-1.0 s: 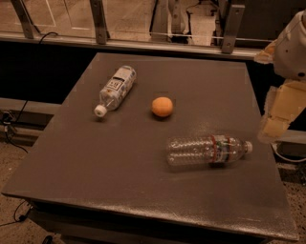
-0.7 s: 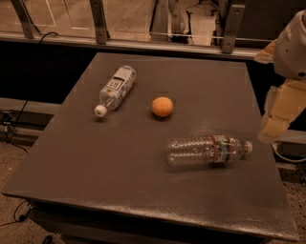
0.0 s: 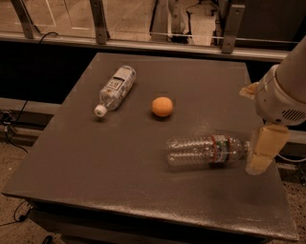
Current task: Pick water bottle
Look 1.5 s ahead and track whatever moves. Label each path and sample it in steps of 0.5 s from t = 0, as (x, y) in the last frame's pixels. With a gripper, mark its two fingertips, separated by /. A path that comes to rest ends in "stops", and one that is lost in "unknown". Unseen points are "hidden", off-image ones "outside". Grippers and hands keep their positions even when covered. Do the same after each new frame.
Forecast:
robot gripper: (241, 93)/(253, 172) (227, 113)/(239, 180) (218, 133)/(226, 174) (218, 133)/(222, 167)

